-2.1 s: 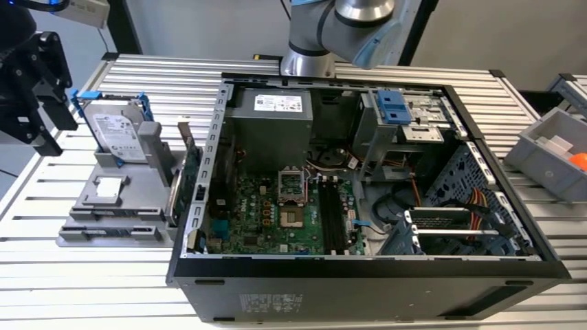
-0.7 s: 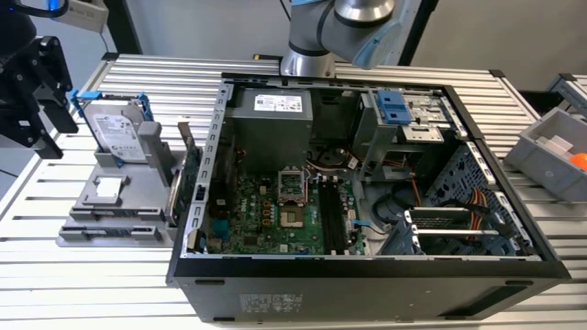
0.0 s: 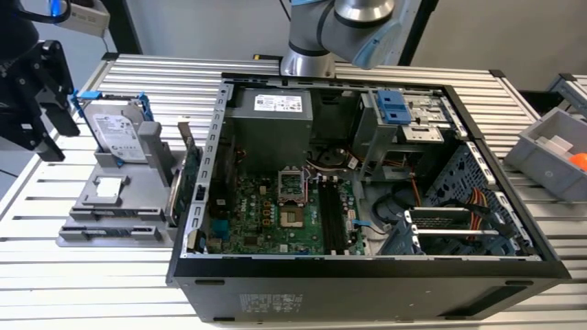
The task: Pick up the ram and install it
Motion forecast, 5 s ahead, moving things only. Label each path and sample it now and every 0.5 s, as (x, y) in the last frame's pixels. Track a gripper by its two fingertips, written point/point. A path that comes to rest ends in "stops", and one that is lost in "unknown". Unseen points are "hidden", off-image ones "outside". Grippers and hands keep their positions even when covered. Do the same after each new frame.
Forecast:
gripper: (74, 113)/(41, 165) (75, 114)/(43, 167) (75, 116)/(43, 169) (75, 119)/(42, 173) (75, 121)/(42, 175) (75, 123)/(42, 177) (76, 125)/(44, 180) (77, 127)/(45, 181) stops

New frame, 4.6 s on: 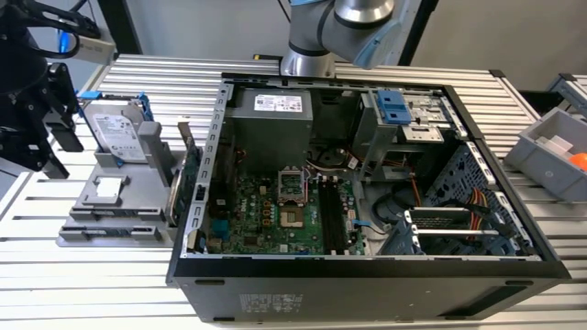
gripper: (78, 129)/(47, 184) (78, 132)/(47, 186) (79, 134)/(49, 189) (81, 137)/(51, 191) (82, 138)/(52, 193) (83, 141)/(54, 195) (84, 143)/(55, 197) (86, 147)/(58, 200) (87, 148)/(59, 201) stops

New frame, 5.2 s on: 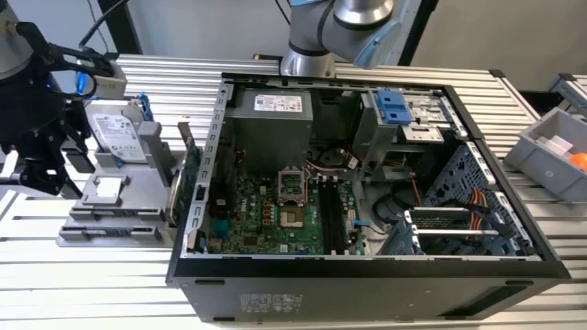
gripper: (89, 152)/(62, 205) (90, 154)/(64, 207) (91, 156)/(65, 209) (93, 158)/(67, 210) (94, 159)/(68, 212) (94, 160)/(69, 213) (95, 161)/(70, 213) (96, 161)/(72, 213) (97, 162)/(73, 213) stops

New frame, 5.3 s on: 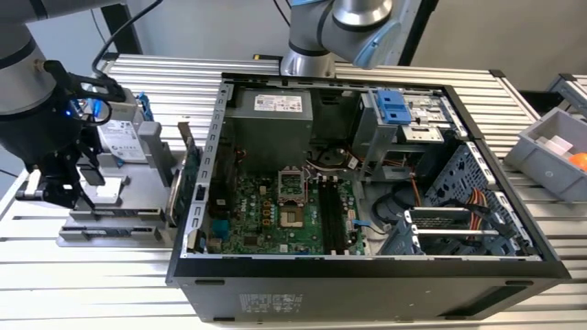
gripper: (99, 166)/(76, 217) (100, 167)/(77, 218) (101, 169)/(78, 220) (101, 171)/(78, 222) (101, 174)/(78, 225) (102, 176)/(79, 228) (103, 179)/(81, 230) (105, 181)/(83, 232) (107, 183)/(85, 234) stops

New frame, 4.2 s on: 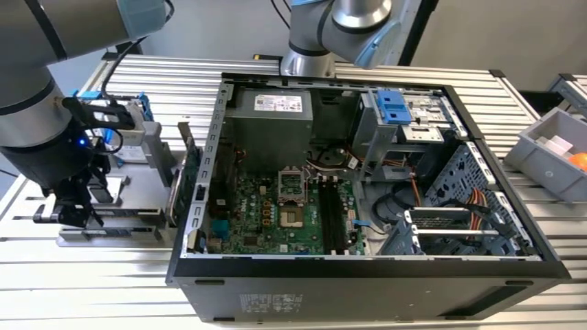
gripper: (107, 184)/(86, 235) (108, 186)/(88, 236) (109, 187)/(89, 238) (110, 189)/(89, 239) (110, 191)/(90, 241) (112, 193)/(93, 243) (114, 195)/(95, 245) (116, 198)/(97, 248) stops

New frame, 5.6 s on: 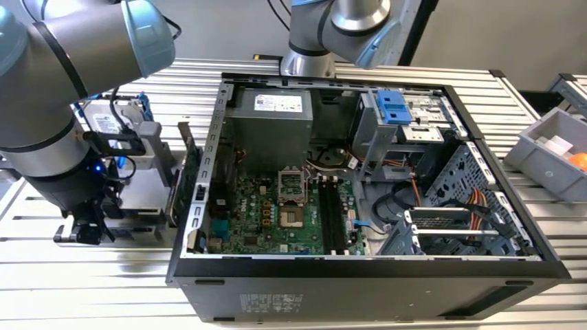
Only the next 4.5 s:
gripper: (118, 201)/(99, 251) (118, 202)/(99, 251) (118, 202)/(99, 251) (118, 202)/(99, 251) (114, 220)/(107, 236) (112, 229)/(112, 229) (112, 229)/(112, 229) (111, 227)/(111, 227) stops

